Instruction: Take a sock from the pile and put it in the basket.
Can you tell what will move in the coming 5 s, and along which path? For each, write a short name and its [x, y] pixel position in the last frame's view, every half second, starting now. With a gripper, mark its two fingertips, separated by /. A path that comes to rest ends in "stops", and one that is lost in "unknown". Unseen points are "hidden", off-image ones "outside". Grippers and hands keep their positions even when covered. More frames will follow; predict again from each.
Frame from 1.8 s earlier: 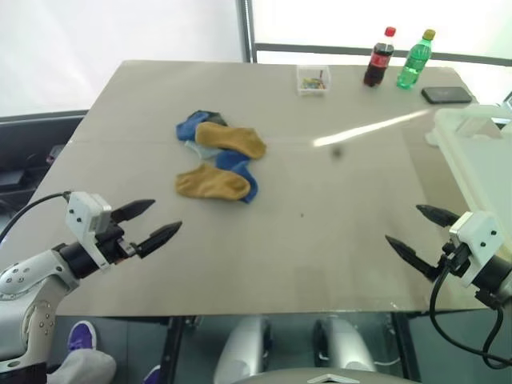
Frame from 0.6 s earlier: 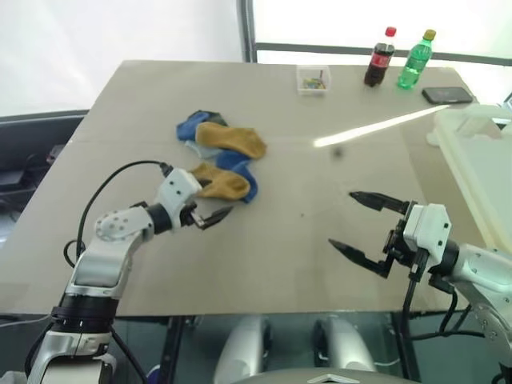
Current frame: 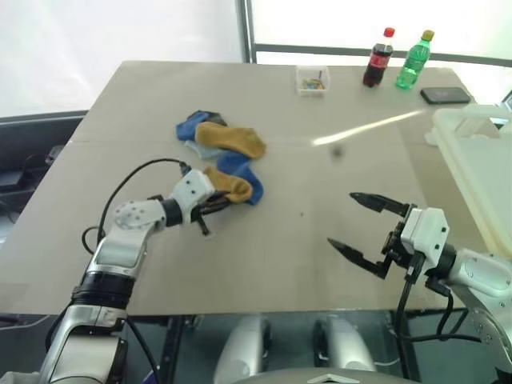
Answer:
mustard yellow sock: [218, 186] [211, 185] [205, 215] [247, 227] [302, 231] [306, 229] [310, 229] [313, 231] [315, 231] [318, 232] [295, 221]
left gripper: [230, 193]/[232, 201] [219, 196]/[222, 199] [211, 226]/[214, 230] [257, 235]/[260, 238] [317, 235]/[320, 238] [297, 221]/[305, 234] [280, 210]/[292, 231] [278, 213]/[291, 231] [272, 219]/[285, 235] [276, 227]/[283, 234] [263, 211]/[266, 213]
right gripper: [349, 194]/[327, 238] [347, 198]/[326, 243] [346, 198]/[324, 241] [353, 199]/[329, 241] [362, 202]/[338, 242] [353, 205]/[328, 237] [344, 212]/[321, 239] [355, 217]/[335, 247] [358, 217]/[339, 253] [377, 221]/[354, 260] [387, 216]/[361, 254]

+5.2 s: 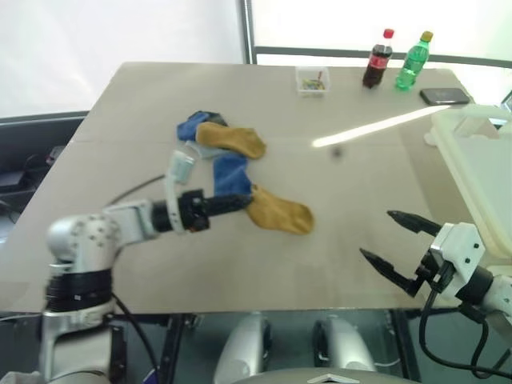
mustard yellow sock: [278, 213] [285, 218] [326, 238] [333, 240] [336, 242] [334, 244] stops
left gripper: [251, 198]/[254, 200] [288, 202]/[290, 204] [354, 226]/[357, 228] [316, 217]/[321, 235] [306, 220]/[311, 237] [298, 218]/[305, 235] [284, 193]/[298, 214] [266, 158]/[286, 177] [251, 139]/[272, 153] [240, 143]/[259, 151] [231, 144]/[238, 149]
right gripper: [386, 211]/[359, 248] [389, 212]/[359, 247] [395, 216]/[362, 248] [383, 214]/[352, 239] [372, 219]/[352, 235] [366, 232]/[358, 241] [370, 221]/[357, 236] [376, 195]/[357, 215] [379, 179]/[357, 202] [384, 177]/[360, 201] [386, 179]/[362, 202]

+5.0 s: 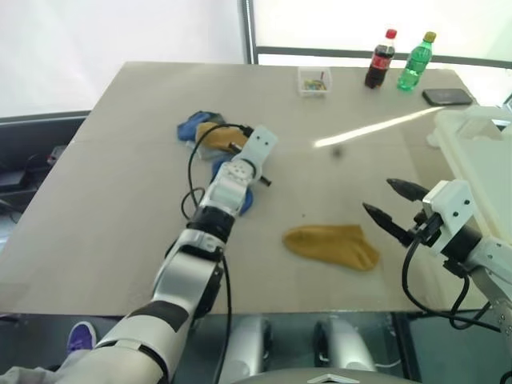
mustard yellow sock: [230, 140] [267, 160] [322, 187] [332, 202] [333, 199] [335, 196] [338, 190] [329, 220] [331, 234] [332, 239] [333, 241]
left gripper: [231, 144]/[238, 149] [291, 169]/[295, 173] [349, 196]/[352, 199] [334, 174]/[346, 178] [320, 168]/[334, 174] [313, 175]/[320, 179] [308, 174]/[310, 177] [287, 217]/[290, 219] [289, 231]/[297, 238] [282, 227]/[299, 243] [266, 226]/[284, 242]
right gripper: [386, 179]/[362, 202] [387, 178]/[363, 201] [391, 182]/[366, 204] [384, 187]/[361, 205] [375, 191]/[358, 203] [366, 197]/[357, 204] [358, 197]/[354, 200] [362, 221]/[357, 224] [364, 236]/[359, 240] [366, 237]/[360, 242] [370, 229]/[367, 233]

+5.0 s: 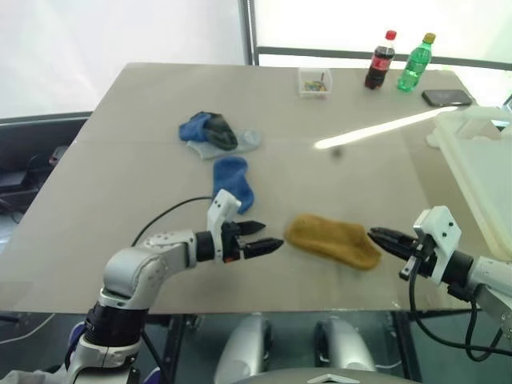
mustard yellow sock: [333, 246] [333, 246] [333, 246] [335, 246] [346, 248] [348, 249] [348, 250] stops
mustard yellow sock: [333, 241] [332, 241] [332, 241] [334, 242] [346, 242] [348, 244] [348, 246] [345, 244] stops
left gripper: [266, 226]/[284, 242] [271, 225]/[289, 240] [288, 231]/[303, 244] [309, 241]/[321, 242] [343, 230]/[347, 231] [362, 233]/[366, 234] [369, 256]/[374, 258] [346, 196]/[356, 194] [372, 222]/[385, 222] [348, 227]/[359, 227] [324, 232]/[333, 232]
right gripper: [370, 229]/[367, 233] [350, 242]/[347, 246] [348, 243]/[345, 246] [348, 245]/[345, 248] [349, 250]/[346, 253] [347, 251]/[344, 254] [348, 253]/[345, 256] [348, 251]/[345, 255] [347, 254]/[344, 257] [346, 251]/[342, 255] [344, 249]/[341, 253]

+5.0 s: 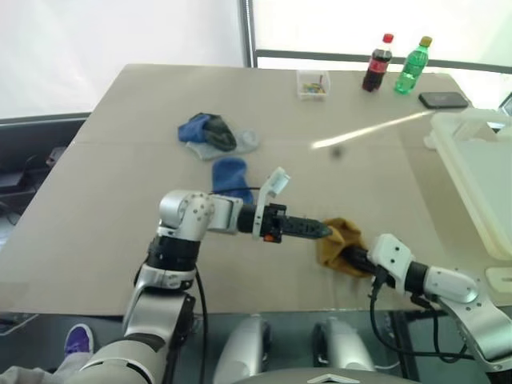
mustard yellow sock: [344, 251] [345, 251] [346, 251] [347, 251] [347, 253] [349, 253] [349, 251] [349, 251] [352, 254] [360, 259] [349, 243]
mustard yellow sock: [343, 246] [344, 246] [346, 246] [347, 246] [347, 249] [349, 248] [349, 247] [349, 247] [352, 251] [360, 256] [349, 240]
left gripper: [324, 232]/[333, 232] [341, 230]/[350, 229] [353, 226]/[360, 224] [371, 237]/[376, 237] [366, 248]/[371, 247] [345, 233]/[352, 244] [315, 214]/[325, 244] [306, 210]/[315, 246] [305, 210]/[314, 246] [306, 209]/[316, 243] [304, 206]/[315, 240]
right gripper: [344, 249]/[341, 253] [344, 249]/[341, 253] [345, 249]/[341, 253] [347, 253]/[345, 257] [352, 251]/[349, 255] [366, 231]/[356, 244] [369, 213]/[349, 236] [357, 219]/[338, 234] [354, 227]/[348, 232] [359, 233]/[355, 237] [348, 219]/[344, 222]

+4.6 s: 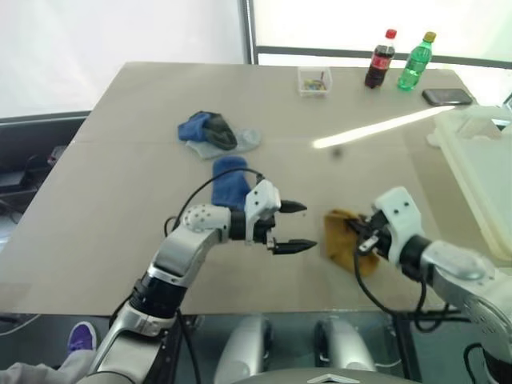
mustard yellow sock: [350, 245] [348, 243] [346, 241] [354, 249] [358, 266] [336, 224] [332, 224] [331, 222] [330, 220] [335, 219] [340, 220]
mustard yellow sock: [350, 242] [348, 240] [346, 238] [354, 245] [358, 263] [336, 221] [331, 220] [329, 219] [329, 217] [334, 215] [340, 217]
left gripper: [307, 208]/[318, 243] [304, 205]/[315, 239] [300, 203]/[312, 235] [306, 203]/[318, 234] [322, 206]/[333, 238] [297, 196]/[313, 222] [290, 198]/[308, 224] [288, 196]/[307, 221] [289, 190]/[308, 214] [299, 181]/[317, 205] [303, 177]/[321, 200]
right gripper: [351, 219]/[347, 222] [348, 219]/[344, 222] [344, 219]/[340, 222] [353, 224]/[349, 228] [356, 242]/[352, 245] [325, 202]/[321, 205] [342, 191]/[325, 205] [351, 204]/[340, 215] [346, 227]/[342, 232] [344, 227]/[340, 232] [348, 224]/[340, 233]

